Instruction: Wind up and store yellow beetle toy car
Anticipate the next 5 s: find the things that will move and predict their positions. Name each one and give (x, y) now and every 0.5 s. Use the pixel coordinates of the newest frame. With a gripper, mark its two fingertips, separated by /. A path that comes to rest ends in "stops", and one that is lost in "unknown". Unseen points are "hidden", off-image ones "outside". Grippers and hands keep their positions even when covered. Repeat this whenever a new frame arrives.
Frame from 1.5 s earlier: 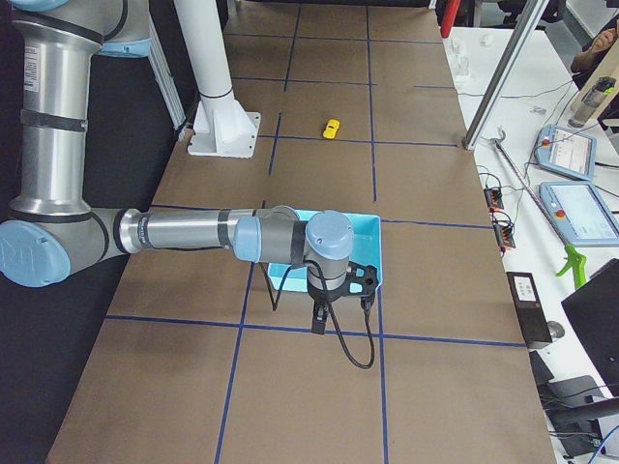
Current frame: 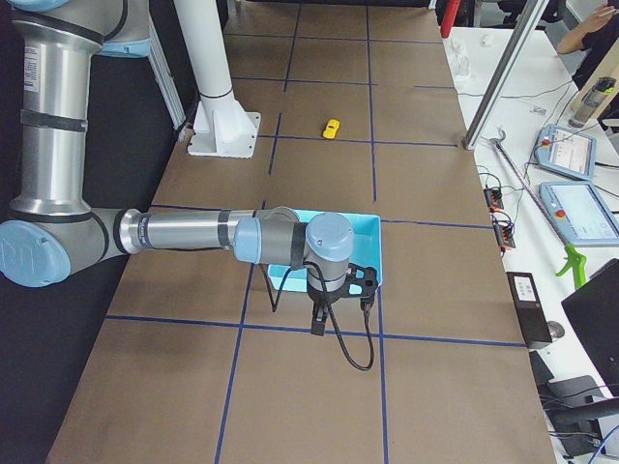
robot's left gripper: outside (357, 2)/(353, 9) (366, 19)/(357, 25) (365, 43)/(352, 46) (354, 66)/(336, 67) (344, 77)/(324, 76) (347, 85)/(325, 83) (346, 99)/(325, 97) (347, 114)/(326, 111) (344, 123)/(323, 120) (344, 125)/(324, 122)

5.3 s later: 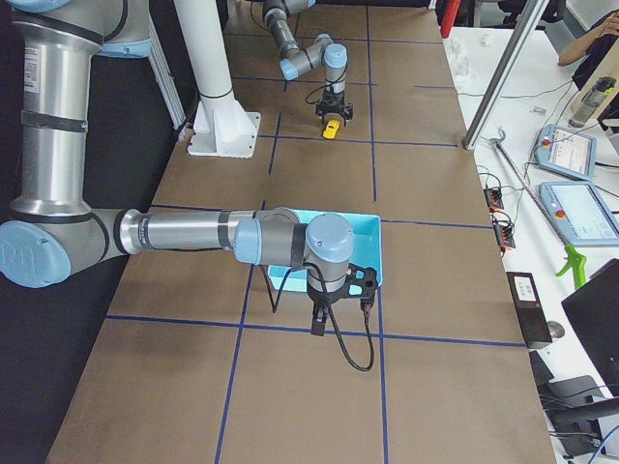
robot's left gripper: (344, 127)/(324, 125) (340, 130)/(325, 128) (338, 131)/(327, 130) (343, 128)/(332, 128) (347, 128)/(335, 127) (350, 127)/(332, 127) (347, 130)/(330, 130) (344, 131)/(334, 131) stops

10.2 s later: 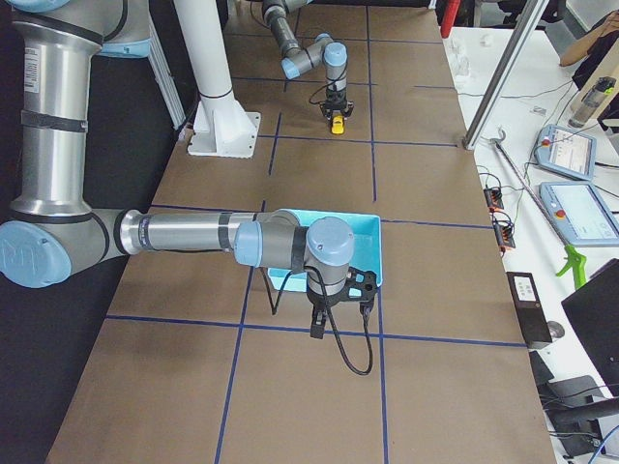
robot's left gripper: (342, 125)/(331, 125) (341, 123)/(331, 123) (341, 122)/(331, 122) (342, 121)/(331, 121) (341, 119)/(331, 119) (341, 119)/(331, 119) (341, 118)/(331, 118) (340, 117)/(330, 118) stops

